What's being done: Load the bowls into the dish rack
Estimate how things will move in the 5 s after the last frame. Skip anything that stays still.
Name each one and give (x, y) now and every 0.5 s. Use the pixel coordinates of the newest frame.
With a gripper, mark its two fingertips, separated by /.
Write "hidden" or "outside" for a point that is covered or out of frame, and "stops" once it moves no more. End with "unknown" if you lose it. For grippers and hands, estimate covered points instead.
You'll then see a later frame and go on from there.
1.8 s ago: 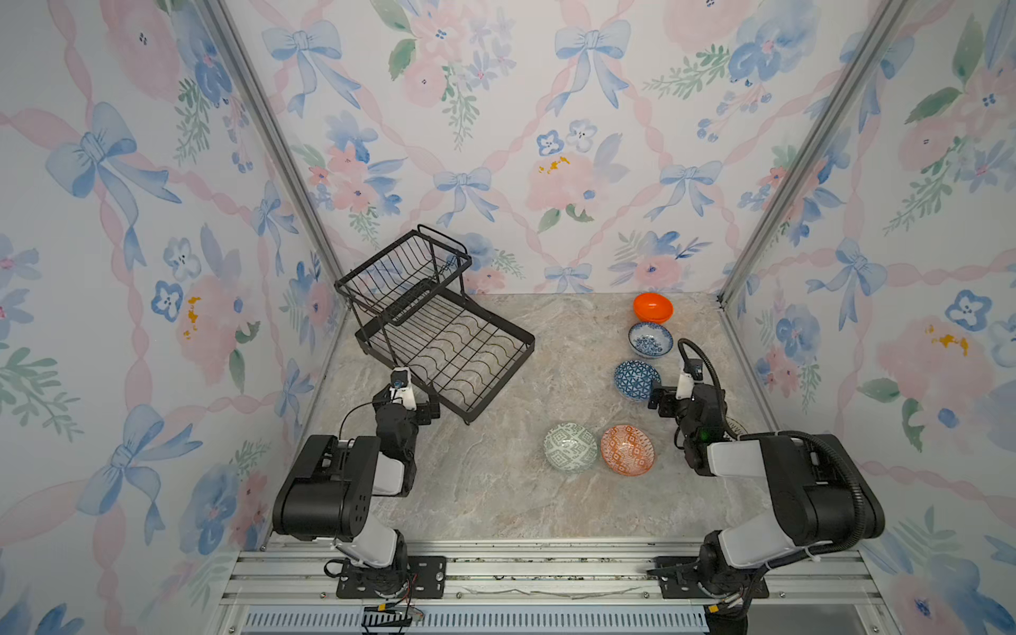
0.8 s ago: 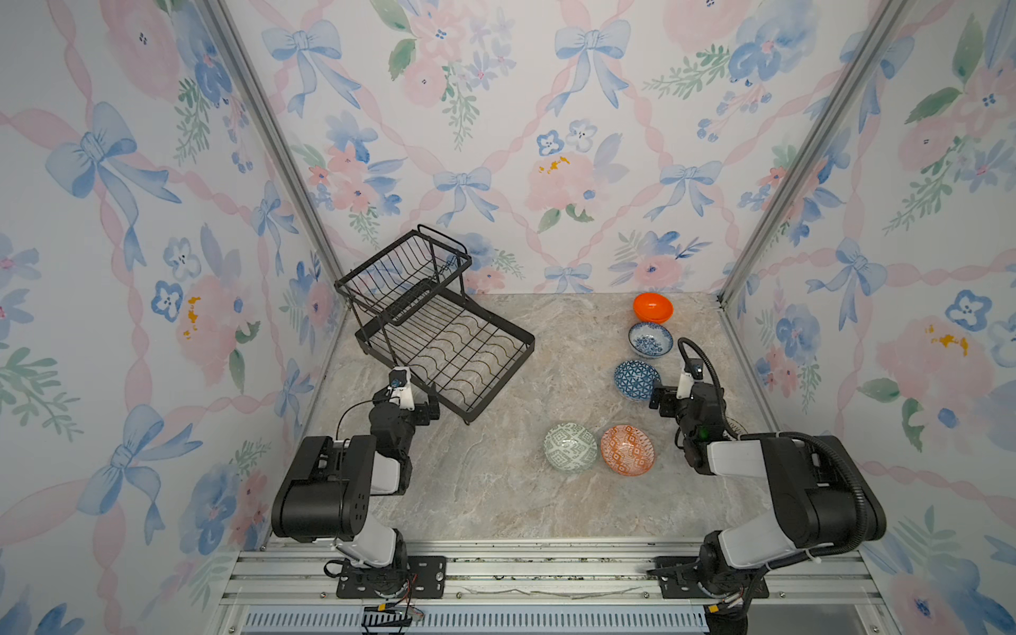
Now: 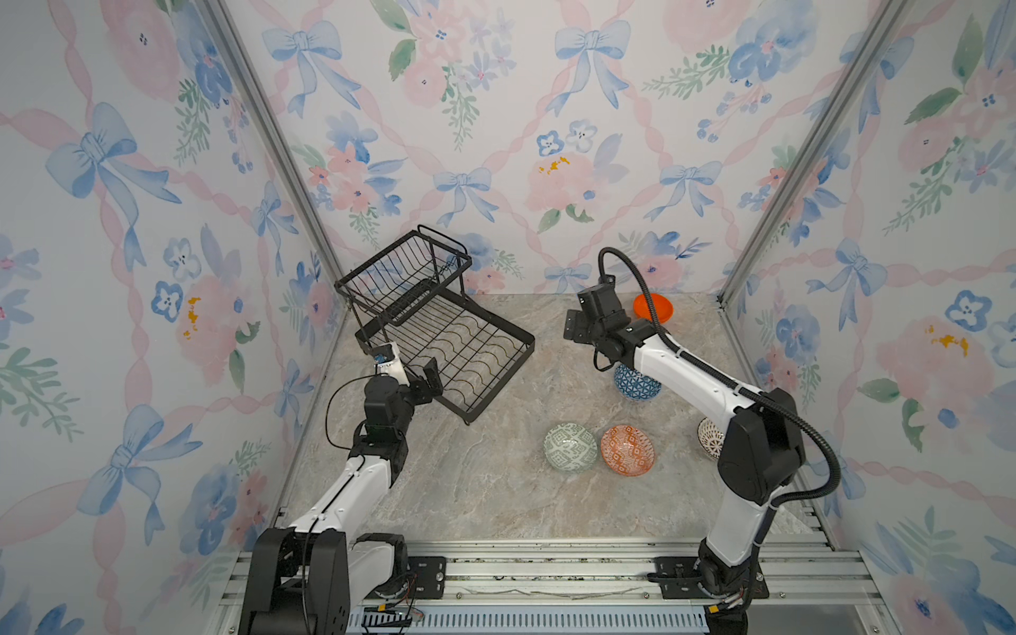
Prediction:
black wire dish rack: (433, 325) (433, 325) (435, 325) (452, 328) (483, 330) (507, 322) stops
robot's left gripper: (396, 369)/(435, 361) (427, 364)/(465, 361) (428, 369)/(468, 368) (448, 362)/(487, 364) (487, 357)/(524, 366) (516, 368)/(554, 383) (516, 360)/(555, 374) (518, 358)/(556, 375) (530, 353)/(568, 372) (546, 361)/(582, 383) (534, 371)/(571, 391)
robot's right gripper: (574, 319)/(612, 323) (508, 352)/(543, 358) (500, 369)/(521, 373) (531, 359)/(534, 360) (573, 345)/(574, 345) (590, 332)/(591, 332) (586, 325)/(602, 325) (591, 338)/(608, 338) (591, 350)/(594, 350) (594, 349)/(603, 349) (607, 327)/(644, 331)

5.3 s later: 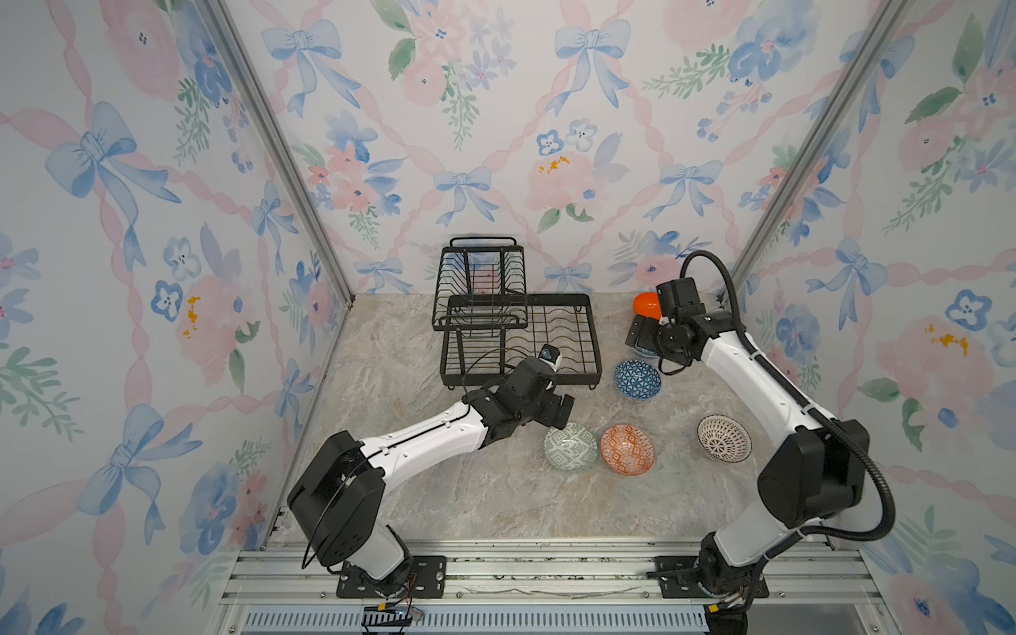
green patterned bowl: (570, 446) (571, 446) (571, 446) (573, 439) (579, 407) (597, 360) (609, 349) (614, 345) (611, 339) stops
robot's left gripper: (534, 387)/(572, 404) (537, 433)/(573, 440) (536, 451)/(559, 454) (548, 451)/(551, 451) (553, 405)/(554, 405) (570, 347)/(571, 347) (588, 335)/(590, 335) (592, 334)/(593, 334) (588, 332)/(589, 332) (584, 334)/(585, 334) (574, 331)/(592, 333)
robot's right gripper: (630, 336)/(668, 349) (623, 373)/(662, 384) (627, 387)/(666, 402) (627, 387)/(665, 404) (625, 371)/(660, 394) (629, 324)/(654, 359) (618, 301)/(630, 338) (619, 294)/(625, 324) (614, 310)/(616, 321) (607, 310)/(607, 314) (602, 311)/(603, 313)

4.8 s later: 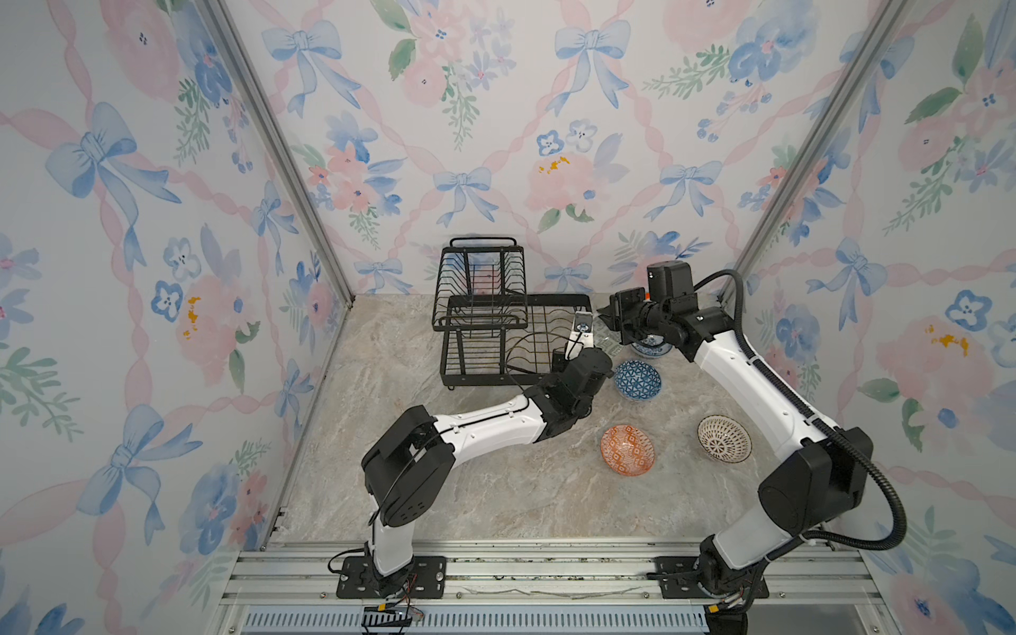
green patterned bowl: (605, 335) (608, 335) (612, 337) (595, 333) (565, 318) (559, 308) stops
robot's left gripper: (579, 336)/(586, 337) (555, 334)/(598, 338) (543, 335)/(593, 342) (470, 319)/(516, 313) (454, 316)/(498, 310) (476, 301)/(519, 298) (500, 301)/(542, 303) (513, 294)/(554, 300) stops
robot's right gripper: (601, 309)/(601, 313) (606, 309)/(606, 311) (622, 316)/(622, 318) (592, 307)/(592, 308) (560, 303)/(560, 304) (557, 292)/(557, 293) (556, 282)/(557, 283) (559, 285)/(559, 286) (560, 286)/(560, 287) (558, 288)/(558, 289) (557, 296)/(558, 297)

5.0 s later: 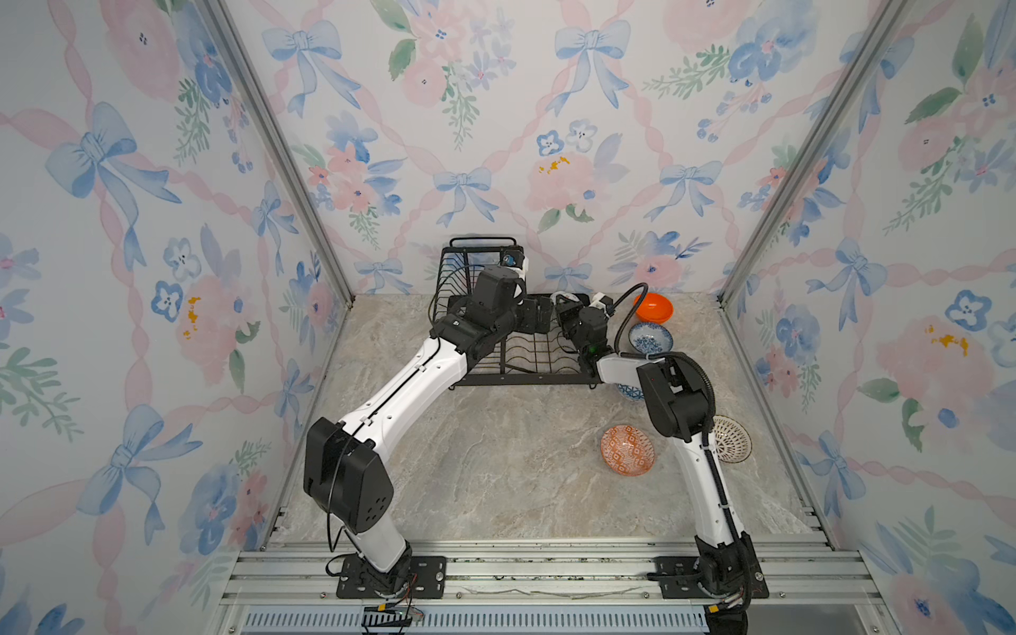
robot's left gripper: (512, 301)/(552, 306) (509, 301)/(550, 307) (509, 301)/(550, 307) (508, 301)/(549, 307) (509, 302)/(550, 307) (509, 302)/(550, 307) (510, 302)/(551, 308) (509, 304)/(551, 309) (509, 305)/(550, 311) (514, 307)/(555, 313) (529, 328)/(570, 335)
robot's right gripper: (557, 296)/(558, 297) (556, 296)/(557, 297) (556, 296)/(556, 297) (556, 296)/(557, 297) (556, 296)/(557, 301) (557, 296)/(558, 303) (557, 295)/(559, 304) (557, 288)/(559, 298) (560, 284)/(563, 297) (568, 272)/(578, 295) (589, 283)/(614, 307)

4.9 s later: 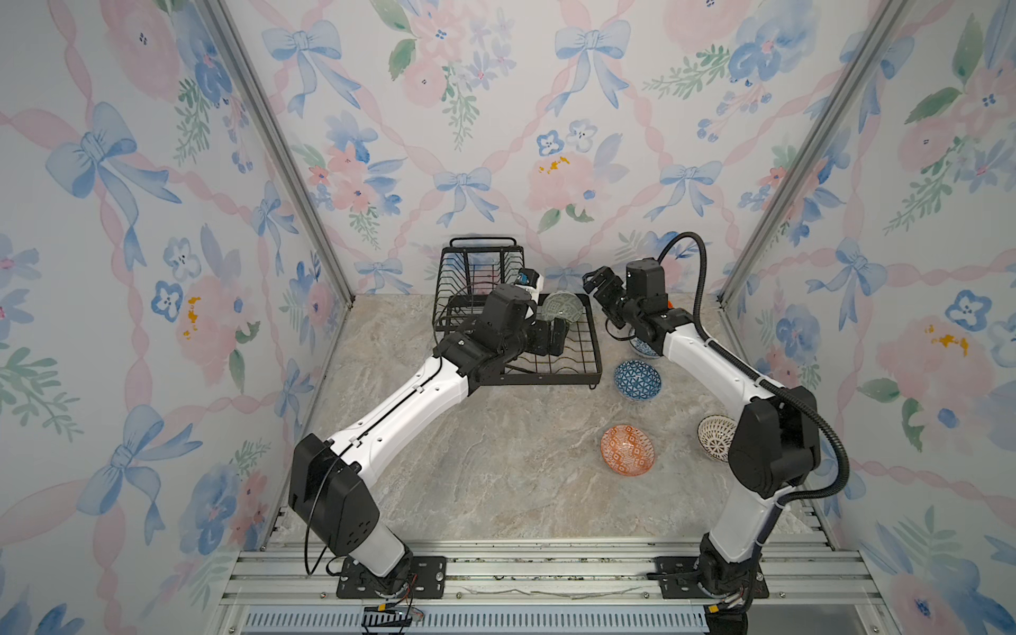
orange patterned bowl: (627, 449) (627, 449) (627, 449) (628, 449) (629, 449) (629, 449) (627, 445) (626, 417) (622, 388) (610, 367) (599, 347)
robot's left gripper: (526, 319)/(568, 326) (539, 371)/(580, 380) (560, 408)/(601, 417) (586, 438)/(625, 445) (594, 444)/(619, 447) (603, 442)/(612, 443) (603, 441)/(605, 441) (594, 425)/(595, 425) (597, 380)/(598, 381) (579, 353)/(580, 353) (571, 341)/(572, 341)
robot's right gripper: (584, 276)/(605, 302) (611, 319)/(651, 334) (674, 347)/(721, 363) (673, 384)/(716, 401) (676, 392)/(719, 410) (675, 393)/(717, 412) (672, 393)/(713, 414) (672, 391)/(711, 414) (672, 372)/(709, 397) (664, 340)/(696, 370) (657, 317)/(676, 353)

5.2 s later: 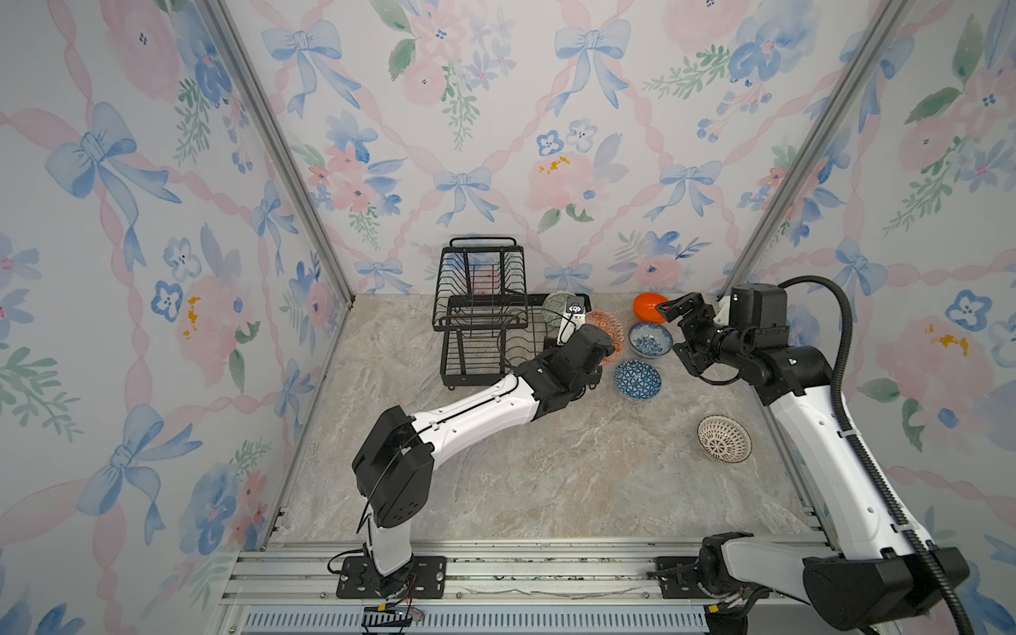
orange patterned bowl: (599, 337) (597, 322) (600, 319) (597, 322) (593, 323) (586, 324) (581, 324) (586, 332) (596, 336) (595, 329) (586, 325)
robot's left gripper: (572, 332)/(573, 332) (571, 315)/(573, 316) (575, 311)/(576, 311) (576, 316)/(578, 316) (575, 313)/(577, 313) (567, 317)/(569, 317) (560, 319)/(565, 320) (545, 318)/(568, 320) (530, 335)/(575, 341) (540, 314)/(587, 325) (532, 301)/(576, 317)
robot's right gripper: (657, 306)/(673, 344) (642, 288)/(651, 328) (612, 277)/(616, 317) (604, 277)/(605, 303) (598, 284)/(598, 298) (587, 293)/(587, 298) (581, 295)/(581, 298) (584, 302)/(584, 305) (597, 310)/(597, 312) (595, 301)/(595, 303) (584, 291)/(584, 293)

